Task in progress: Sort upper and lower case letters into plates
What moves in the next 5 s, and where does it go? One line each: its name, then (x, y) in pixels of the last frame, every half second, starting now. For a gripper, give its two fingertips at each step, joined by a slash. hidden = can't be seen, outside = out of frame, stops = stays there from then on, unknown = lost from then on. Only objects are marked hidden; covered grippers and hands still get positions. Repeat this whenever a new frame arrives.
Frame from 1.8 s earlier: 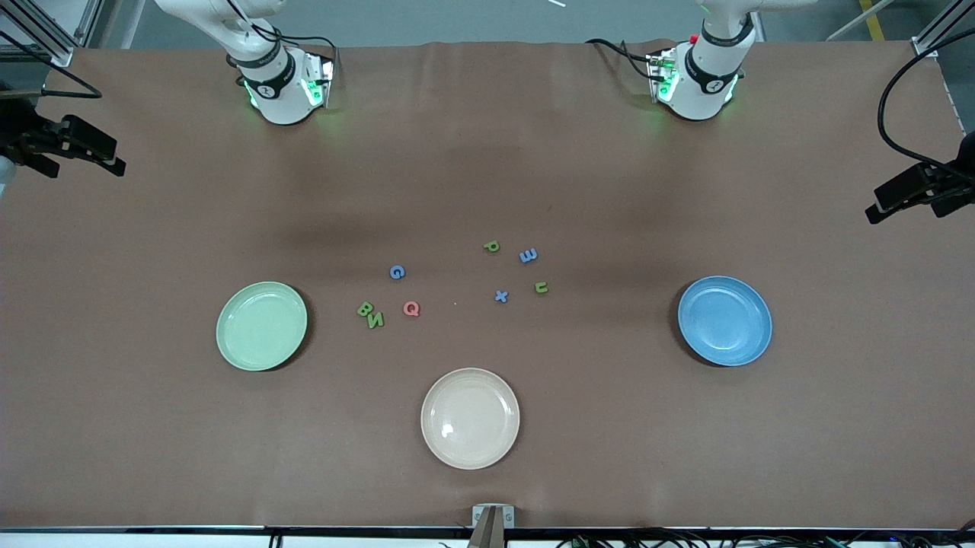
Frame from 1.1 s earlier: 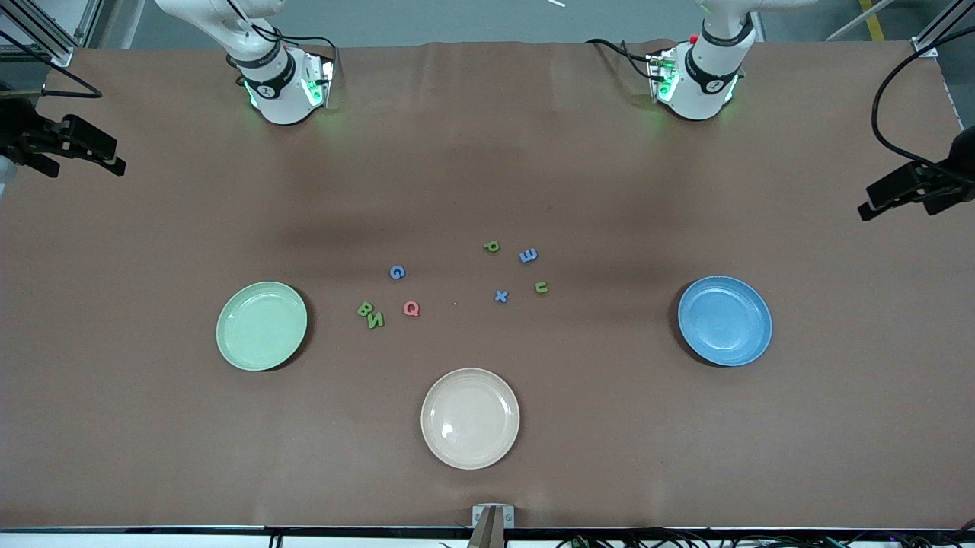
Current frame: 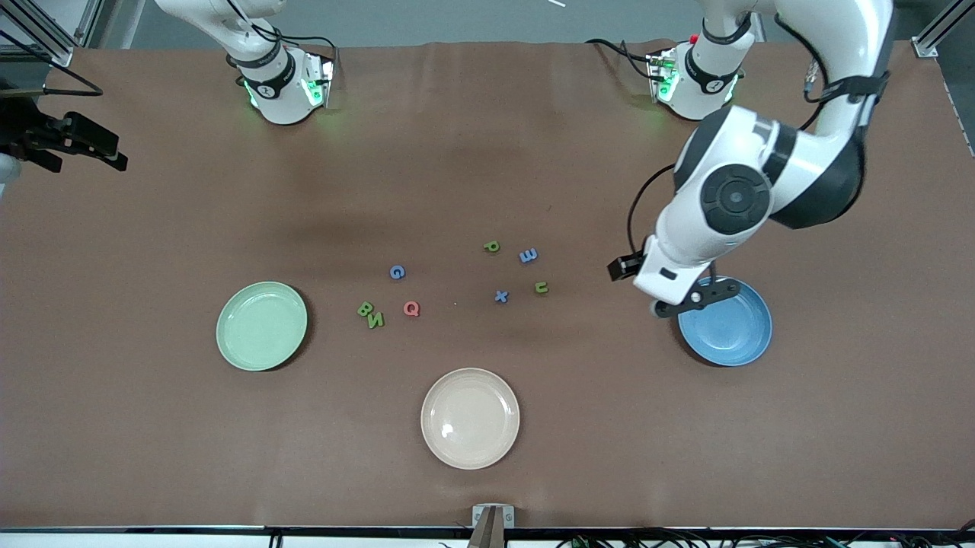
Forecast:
robot's left gripper: (623, 274)/(670, 259) (559, 289)/(600, 273) (540, 286)/(578, 271) (535, 291)/(571, 278) (526, 293)/(562, 282) (528, 293)/(556, 285) (529, 293)/(552, 286) (530, 293)/(550, 287) stops
robot's right gripper: (64, 167)/(124, 165) (60, 166)/(120, 164) (62, 173)/(121, 172) (79, 211)/(135, 212) (71, 226)/(126, 228) (82, 237)/(135, 239) (140, 259)/(190, 266) (270, 304)/(313, 316) (338, 322)/(379, 327) (354, 327)/(393, 323) (358, 325)/(390, 320)

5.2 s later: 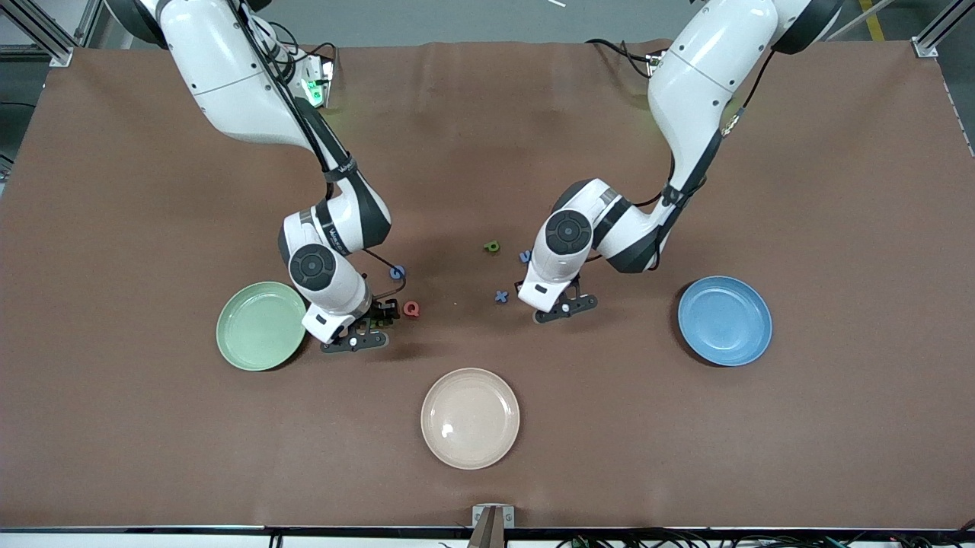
robot's left gripper: (536, 294)/(546, 291) (579, 303)/(591, 300) (675, 303)/(687, 301) (728, 298)/(740, 298) (725, 302)/(736, 302) (721, 301)/(733, 301) (719, 303)/(737, 303) (692, 303)/(734, 300) (588, 280)/(626, 266) (520, 258)/(555, 241) (509, 253)/(542, 235)
robot's right gripper: (360, 325)/(390, 320) (363, 325)/(388, 321) (367, 325)/(381, 323) (327, 317)/(342, 315) (269, 315)/(284, 313) (268, 305)/(281, 303) (259, 304)/(276, 302) (255, 306)/(294, 302) (308, 310)/(347, 307) (341, 309)/(377, 307) (349, 305)/(380, 303)

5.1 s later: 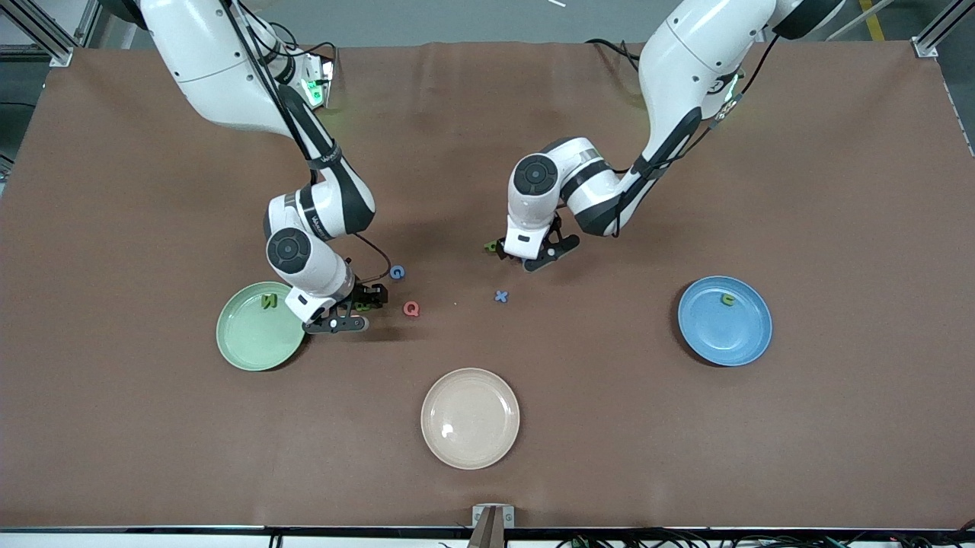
robot's left gripper: (510, 255)/(542, 237) (514, 262)/(545, 244) (515, 262)/(535, 252) (519, 265)/(533, 257) (566, 294)/(582, 287) (674, 316)/(692, 310) (722, 327)/(739, 322) (723, 335)/(740, 330) (722, 339)/(750, 331) (670, 333)/(710, 320) (556, 304)/(595, 289)
robot's right gripper: (349, 305)/(380, 303) (350, 307)/(376, 305) (352, 309)/(367, 308) (306, 310)/(322, 308) (273, 322)/(288, 319) (278, 320)/(293, 318) (275, 319)/(293, 316) (267, 314)/(306, 311) (357, 302)/(398, 302) (389, 305)/(427, 303) (395, 307)/(427, 305)

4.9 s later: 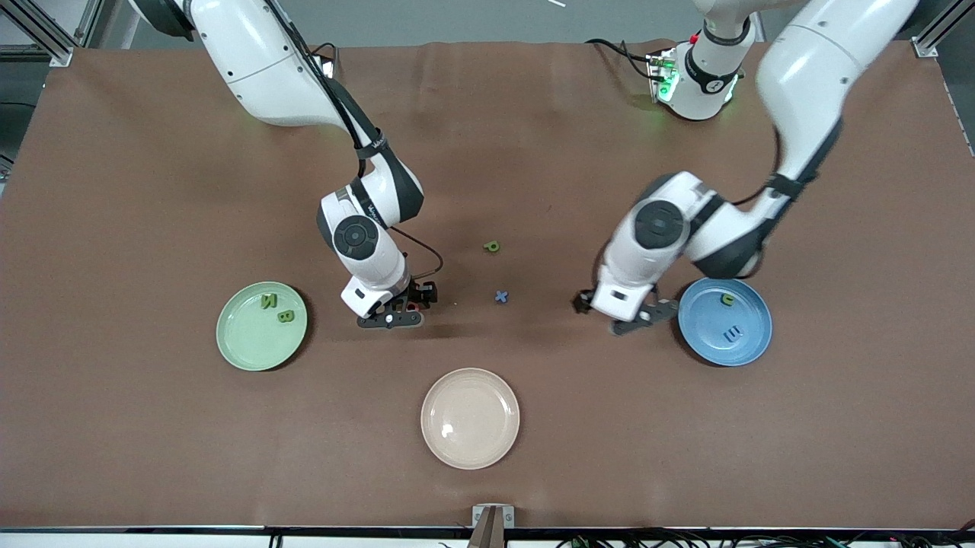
robot's left gripper: (585, 310)/(624, 295) (519, 307)/(556, 291) (497, 308)/(532, 292) (483, 301)/(516, 288) (487, 299)/(510, 290) (489, 299)/(508, 291) (489, 299)/(509, 292) (491, 302)/(509, 295) (494, 302)/(507, 297) (503, 313)/(516, 308) (559, 317)/(573, 311)
robot's right gripper: (396, 307)/(428, 304) (396, 307)/(426, 304) (401, 309)/(422, 306) (395, 315)/(409, 313) (321, 321)/(337, 317) (254, 322)/(269, 316) (244, 318)/(258, 312) (236, 322)/(260, 312) (264, 302)/(305, 295) (352, 273)/(392, 274) (377, 273)/(414, 276)

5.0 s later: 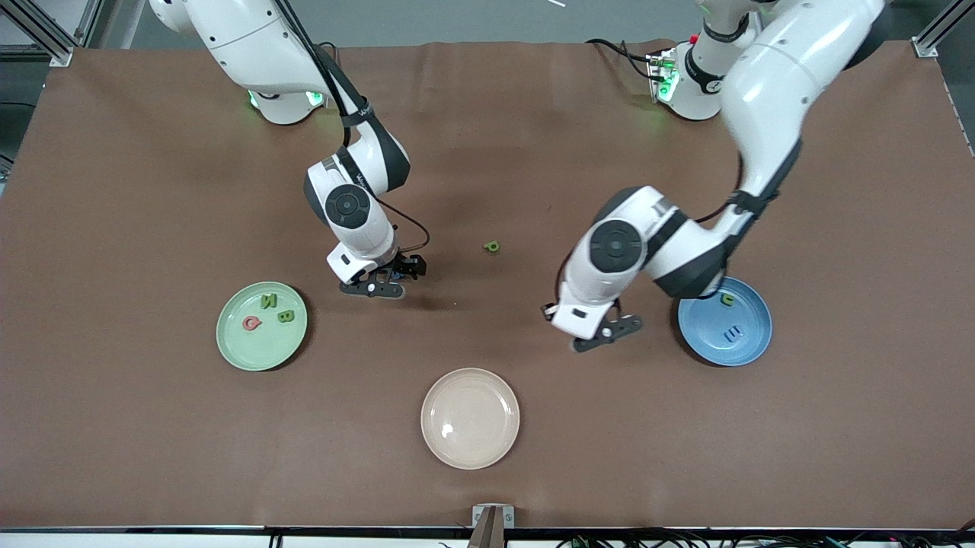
blue letter G: hidden (398, 272) (398, 272) hidden hidden hidden hidden hidden (274, 335) stops
robot's left gripper: (561, 317)/(575, 311) (650, 303)/(664, 299) (714, 304)/(729, 301) (706, 304)/(720, 303) (701, 305)/(715, 304) (699, 307)/(715, 306) (698, 315)/(738, 312) (651, 298)/(693, 292) (549, 265)/(589, 257) (488, 260)/(525, 249) (473, 259)/(509, 249)
robot's right gripper: (377, 273)/(415, 276) (382, 274)/(412, 276) (387, 273)/(412, 274) (391, 274)/(405, 275) (357, 285)/(372, 285) (278, 311)/(293, 309) (259, 325)/(274, 322) (264, 337)/(278, 333) (252, 341)/(282, 334) (225, 319)/(268, 315) (191, 269)/(241, 268)

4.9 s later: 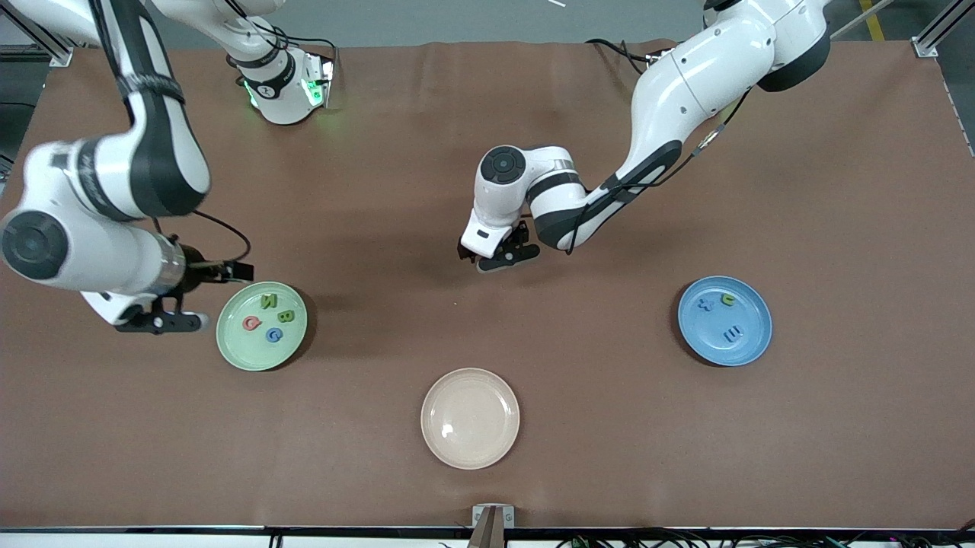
robot's left gripper: (472, 259)/(509, 249) (472, 253)/(503, 245) (476, 249)/(501, 243) (479, 249)/(497, 244) (480, 248)/(494, 245) (485, 254)/(499, 250) (519, 286)/(535, 281) (616, 308)/(633, 302) (691, 309)/(708, 306) (711, 320)/(727, 318) (703, 326)/(718, 325)
robot's right gripper: (199, 277)/(248, 276) (144, 240)/(199, 242) (106, 242)/(162, 242) (85, 244)/(143, 245) (88, 243)/(146, 242) (78, 206)/(137, 205) (75, 182)/(135, 181) (72, 177)/(132, 176) stops

